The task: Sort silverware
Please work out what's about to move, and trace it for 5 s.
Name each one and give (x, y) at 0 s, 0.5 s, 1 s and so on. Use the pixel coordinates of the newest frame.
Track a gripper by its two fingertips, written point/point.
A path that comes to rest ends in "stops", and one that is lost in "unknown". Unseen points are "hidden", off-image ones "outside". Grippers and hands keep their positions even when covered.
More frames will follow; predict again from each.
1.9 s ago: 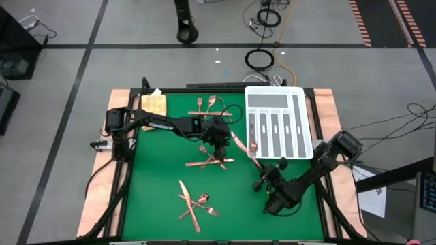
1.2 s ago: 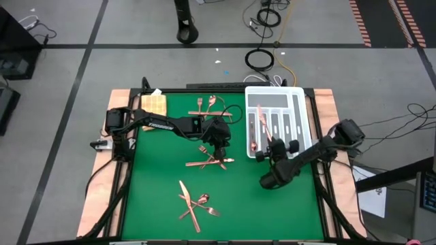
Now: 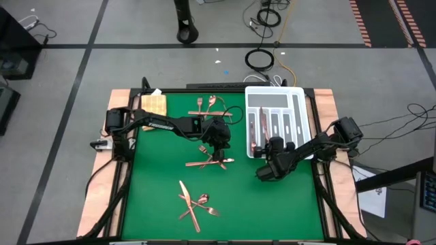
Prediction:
robot's left gripper: (230, 147)/(230, 147) (232, 146)/(232, 146) (232, 146)/(232, 146) (213, 106)/(214, 106) (209, 111)/(209, 114) (216, 109)/(216, 116) (216, 110)/(216, 116) (216, 112)/(216, 118) (214, 113)/(214, 115) (214, 112)/(214, 112) (221, 110)/(221, 110)
robot's right gripper: (268, 139)/(268, 139) (268, 143)/(268, 143) (263, 142)/(269, 140) (260, 130)/(267, 127) (266, 129)/(273, 124) (266, 131)/(273, 126) stops

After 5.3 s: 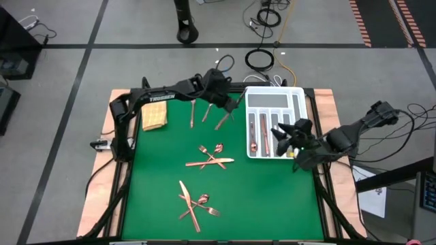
copper knife: (230, 110) (253, 119) (266, 123) (264, 127) (263, 130) (265, 132) stops
robot's left gripper: (239, 106)/(239, 106) (263, 112)/(263, 112) (272, 118)/(272, 118) (270, 118)/(270, 118) (266, 120)/(266, 120) (268, 127)/(268, 127) (267, 128)/(269, 128) (266, 127)/(272, 126) (264, 102)/(268, 107) (214, 114)/(216, 121) (206, 147)/(207, 155)
robot's right gripper: (272, 129)/(278, 124) (286, 125)/(289, 120) (286, 126)/(290, 120) (286, 129)/(290, 122) (286, 129)/(290, 122) (286, 130)/(290, 123) (285, 131)/(289, 123) (285, 132)/(289, 125) (284, 134)/(288, 126) (284, 134)/(288, 126) (281, 138)/(285, 129)

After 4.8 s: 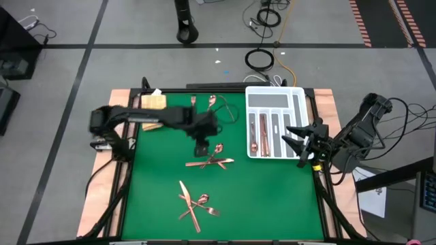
robot's left gripper: (208, 138)/(208, 146) (208, 155)/(209, 163) (207, 158)/(209, 167) (209, 160)/(210, 168) (207, 158)/(209, 166) (207, 162)/(208, 168) (208, 163)/(208, 164) (209, 162)/(209, 163) (211, 157)/(212, 162) (201, 154)/(204, 164) (205, 153)/(207, 163)

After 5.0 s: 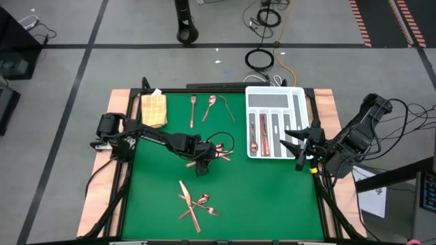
robot's left gripper: (205, 153)/(207, 163) (206, 158)/(208, 166) (207, 159)/(207, 161) (207, 156)/(207, 156) (208, 153)/(209, 155) (201, 150)/(203, 158) (205, 152)/(207, 160) (204, 156)/(205, 161) (206, 155)/(206, 156) (206, 154)/(206, 154) (203, 146)/(204, 149)

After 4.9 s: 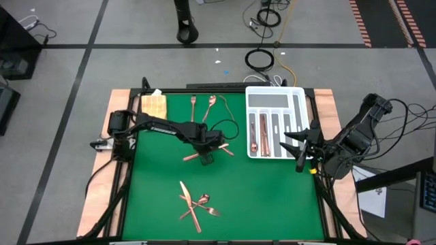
robot's left gripper: (205, 147)/(206, 149) (204, 150)/(206, 155) (210, 146)/(212, 151) (215, 145)/(217, 151) (216, 141)/(218, 146) (218, 150)/(220, 157) (213, 146)/(216, 157) (213, 144)/(216, 155) (211, 149)/(214, 158) (211, 151)/(212, 153) (214, 149)/(214, 149)

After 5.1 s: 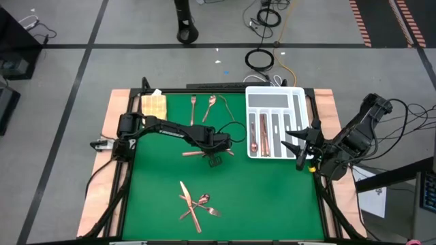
copper knife: (206, 152) (206, 152) (206, 152) (206, 152) (206, 151) (206, 151) (212, 147) (228, 135) (257, 121) (268, 127) (268, 129)
robot's left gripper: (214, 149)/(214, 149) (213, 145)/(213, 150) (212, 145)/(214, 155) (213, 145)/(216, 157) (211, 151)/(212, 154) (212, 150)/(213, 151) (212, 148)/(212, 148) (239, 133)/(239, 133) (260, 110)/(260, 110) (274, 121)/(274, 121) (269, 123)/(269, 123)

